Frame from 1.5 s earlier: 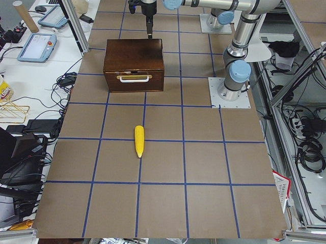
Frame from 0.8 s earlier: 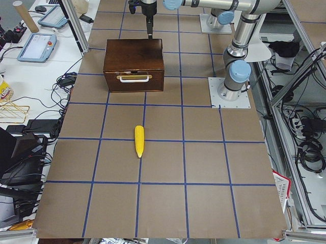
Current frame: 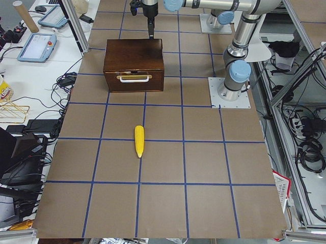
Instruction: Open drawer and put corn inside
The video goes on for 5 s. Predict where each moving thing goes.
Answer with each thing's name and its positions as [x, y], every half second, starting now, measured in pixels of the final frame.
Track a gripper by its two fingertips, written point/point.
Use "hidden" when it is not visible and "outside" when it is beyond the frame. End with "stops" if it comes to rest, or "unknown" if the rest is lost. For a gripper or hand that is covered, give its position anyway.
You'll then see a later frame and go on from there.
robot's left gripper: [152, 40]/[152, 30] [152, 40]/[153, 30] [151, 40]/[152, 30] [150, 40]/[151, 30] [149, 41]/[150, 31] [144, 49]/[146, 38] [141, 59]/[143, 48] [133, 80]/[135, 67] [131, 90]/[133, 78] stops

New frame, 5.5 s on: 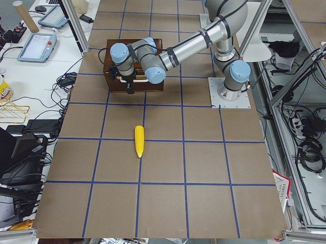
wooden drawer with white handle: [134, 70] [134, 70] [134, 70] [134, 70] [134, 70] [134, 71] [134, 73] [134, 75] [134, 78] [134, 82] [133, 84]
robot's left gripper: [133, 93]/[135, 80] [133, 93]/[135, 80] [133, 93]/[135, 80] [133, 95]/[135, 82] [134, 96]/[135, 82] [133, 96]/[134, 83] [133, 101]/[134, 87] [133, 104]/[133, 90] [132, 105]/[133, 92] [133, 111]/[133, 97] [133, 114]/[134, 100]

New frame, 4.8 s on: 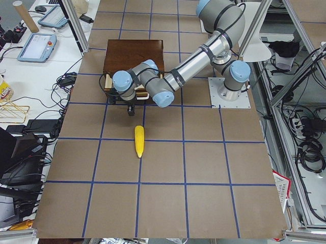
robot's left gripper: [133, 113]/[134, 99] [133, 116]/[133, 101] [132, 114]/[132, 99] [131, 115]/[134, 101] [135, 129]/[142, 115] [134, 134]/[144, 122] [135, 140]/[148, 130] [132, 142]/[147, 136] stops

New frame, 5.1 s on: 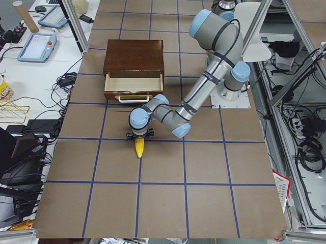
yellow corn cob: [139, 141] [139, 140] [140, 140] [138, 137] [136, 130] [136, 116] [136, 102] [136, 91] [136, 84] [137, 78] [137, 76]
robot's left gripper: [133, 140]/[147, 137] [136, 139]/[143, 138] [137, 139]/[142, 138] [136, 138]/[141, 137] [134, 132]/[138, 131] [134, 117]/[138, 116] [134, 101]/[139, 100] [131, 89]/[134, 86] [132, 84]/[134, 81] [135, 81]/[135, 78] [135, 80]/[135, 76]

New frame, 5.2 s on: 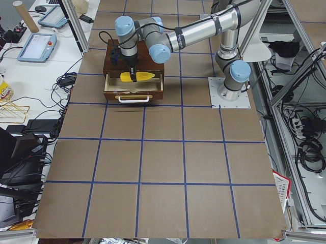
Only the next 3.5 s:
yellow corn cob: [137, 76] [140, 84] [142, 88] stops
robot's left gripper: [135, 81]/[135, 75] [134, 83]/[134, 71] [134, 77]/[134, 65] [141, 56]/[141, 45] [154, 38]/[154, 29] [157, 36]/[158, 26] [152, 33]/[152, 24] [153, 35]/[153, 25]

